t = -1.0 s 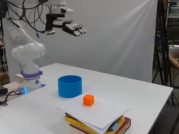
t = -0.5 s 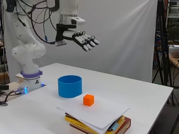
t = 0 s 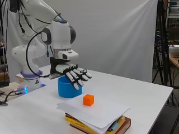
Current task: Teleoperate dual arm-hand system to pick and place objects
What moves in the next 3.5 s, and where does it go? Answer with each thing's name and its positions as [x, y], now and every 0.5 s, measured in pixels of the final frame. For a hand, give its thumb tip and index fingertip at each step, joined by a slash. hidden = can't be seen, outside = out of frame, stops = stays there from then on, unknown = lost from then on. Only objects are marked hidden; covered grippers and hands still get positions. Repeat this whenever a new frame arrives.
orange cube: [89, 100] [89, 98] [88, 83] [78, 63] [70, 76] [67, 86] hidden hidden
five-fingered robot hand: [83, 75]/[91, 77] [86, 92]/[93, 95] [87, 83]/[93, 86] [77, 63]/[83, 64] [72, 72]/[78, 71] [79, 55]/[86, 56] [85, 23]/[93, 24] [85, 15]/[93, 15]

